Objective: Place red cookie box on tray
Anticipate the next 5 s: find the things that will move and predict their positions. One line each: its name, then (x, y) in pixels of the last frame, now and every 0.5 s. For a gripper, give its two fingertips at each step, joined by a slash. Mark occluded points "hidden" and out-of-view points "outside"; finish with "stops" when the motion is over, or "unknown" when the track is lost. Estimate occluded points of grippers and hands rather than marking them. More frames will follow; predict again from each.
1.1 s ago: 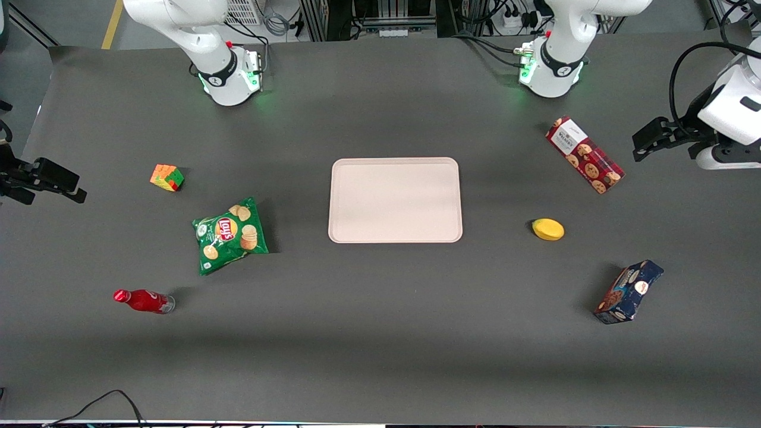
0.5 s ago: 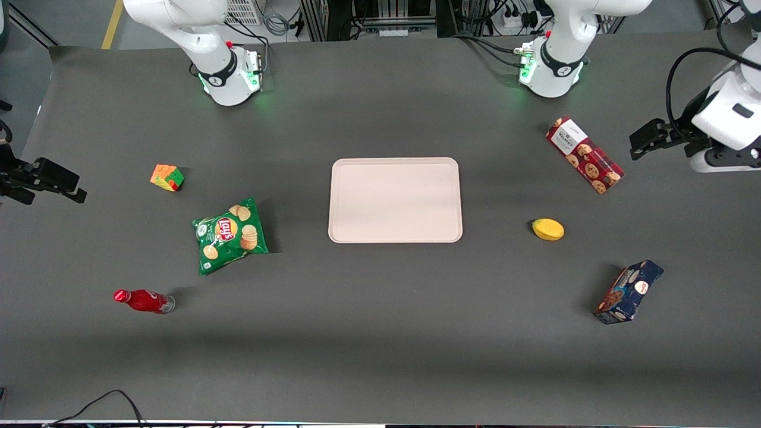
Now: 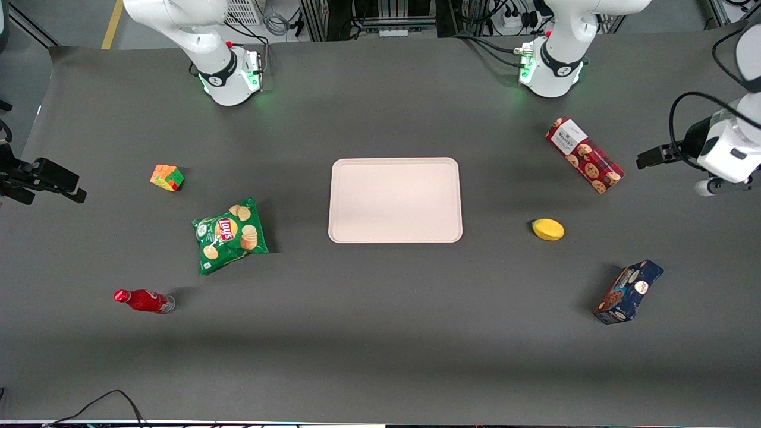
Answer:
red cookie box: (585, 156) (585, 156) (585, 156) (584, 155) (583, 155) (583, 154) (584, 158) (557, 170) (486, 185) (450, 192) (448, 194)
gripper: (640, 164)/(681, 155) (602, 175)/(630, 160) (583, 163)/(608, 148) (578, 164)/(601, 149) (578, 159)/(591, 149) (575, 156)/(582, 151) (587, 159)/(596, 154) (558, 172)/(570, 168) (469, 186)/(480, 184) (442, 193)/(451, 192) (441, 194)/(450, 193)

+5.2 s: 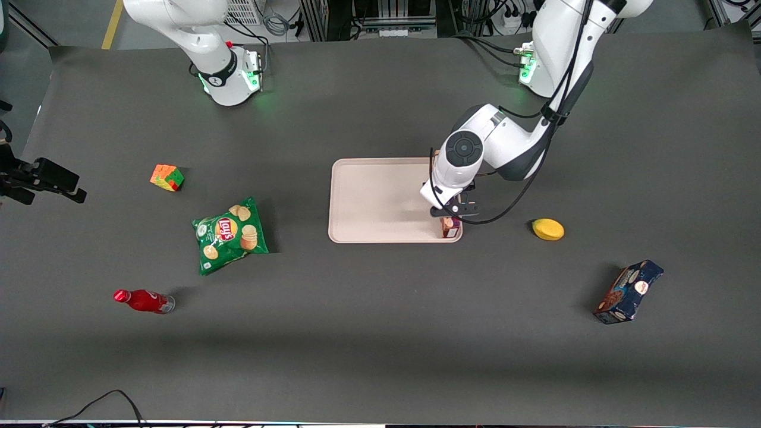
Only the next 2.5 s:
gripper: (441, 195)/(450, 194) (433, 197)/(456, 195) (433, 202)/(465, 197) (495, 212)/(533, 208) (618, 190)/(664, 182) (670, 160)/(723, 153)

